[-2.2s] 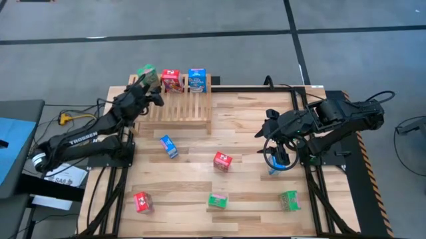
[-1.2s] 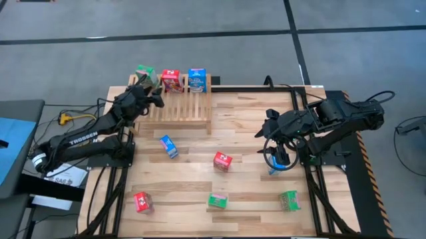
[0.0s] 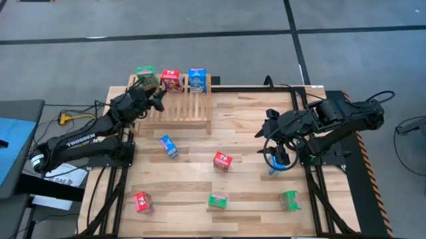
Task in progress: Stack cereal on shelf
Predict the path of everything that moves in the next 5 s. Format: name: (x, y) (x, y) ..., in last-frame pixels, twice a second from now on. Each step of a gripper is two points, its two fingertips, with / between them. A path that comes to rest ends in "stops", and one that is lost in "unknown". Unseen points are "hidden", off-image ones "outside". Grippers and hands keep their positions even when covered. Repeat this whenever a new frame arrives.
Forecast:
robot's left gripper: (157, 88)/(165, 90) (169, 95)/(176, 99) (173, 94)/(181, 98) (170, 91)/(179, 94) (169, 89)/(178, 93) (169, 89)/(178, 92) (167, 88)/(177, 90) (173, 89)/(182, 92) (179, 88)/(187, 93) stops

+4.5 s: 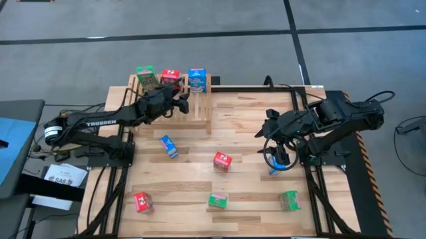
robot's left gripper: (180, 89)/(189, 93) (180, 89)/(189, 92) (182, 91)/(191, 96) (185, 99)/(191, 107) (189, 109)/(193, 119) stops
robot's right gripper: (257, 153)/(255, 137) (257, 153)/(255, 137) (257, 153)/(255, 137) (261, 152)/(262, 138) (269, 153)/(276, 143) (274, 161)/(285, 154) (278, 165)/(290, 159) (276, 166)/(288, 161) (274, 165)/(286, 159) (274, 167)/(286, 161) (276, 166)/(284, 162)

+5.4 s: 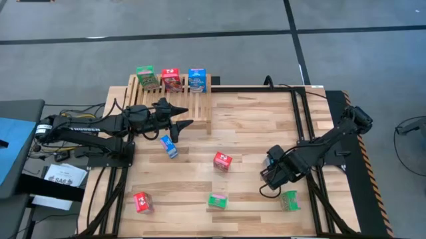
blue cereal box: (274, 165) (263, 160) (251, 152) (236, 144) (232, 144) stops
robot's left gripper: (189, 109)/(193, 120) (191, 111)/(194, 125) (191, 110)/(194, 124) (196, 118)/(197, 131) (209, 128)/(209, 141) (224, 135)/(223, 150) (227, 134)/(226, 147) (227, 138)/(226, 147) stops
robot's right gripper: (273, 167)/(281, 163) (265, 164)/(272, 158) (255, 156)/(261, 148) (242, 147)/(245, 138) (239, 148)/(240, 138) stops

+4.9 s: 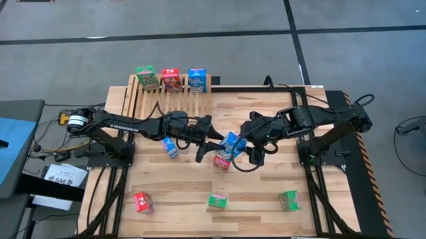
blue cereal box: (231, 145) (222, 135) (209, 118) (201, 103) (198, 95) stops
robot's left gripper: (227, 140)/(226, 147) (215, 128)/(215, 137) (200, 115)/(201, 124) (194, 97)/(196, 104) (190, 90)/(193, 96) (195, 90)/(198, 96) (193, 91)/(196, 97) (192, 92)/(195, 97) (192, 92)/(196, 98) (191, 92)/(196, 98) (186, 90)/(192, 96)
robot's right gripper: (238, 151)/(239, 136) (245, 147)/(245, 132) (252, 158)/(251, 142) stops

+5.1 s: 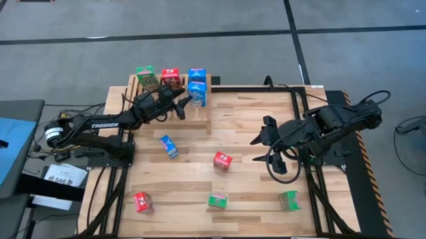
robot's left gripper: (186, 90)/(192, 96) (188, 93)/(193, 100) (181, 97)/(185, 106) (180, 98)/(183, 110) (186, 117)/(185, 132) (202, 136)/(200, 152) (213, 143)/(211, 159) (223, 146)/(220, 162) stops

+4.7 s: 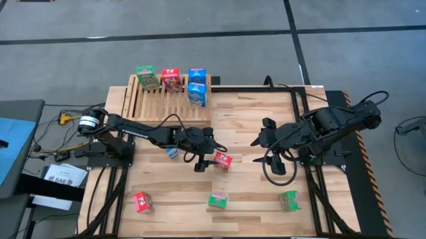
red cereal box: (222, 161) (222, 161) (222, 161) (222, 161) (214, 155) (202, 143) (180, 110) (169, 95) (167, 90) (169, 93) (171, 91)
robot's left gripper: (221, 148)/(219, 163) (222, 150)/(220, 164) (223, 151)/(221, 165) (222, 154)/(221, 162) (221, 156)/(219, 164) (202, 137)/(200, 146) (172, 101)/(174, 111) (159, 86)/(163, 95) (164, 86)/(167, 95) (166, 86)/(168, 93) (168, 84)/(170, 91)

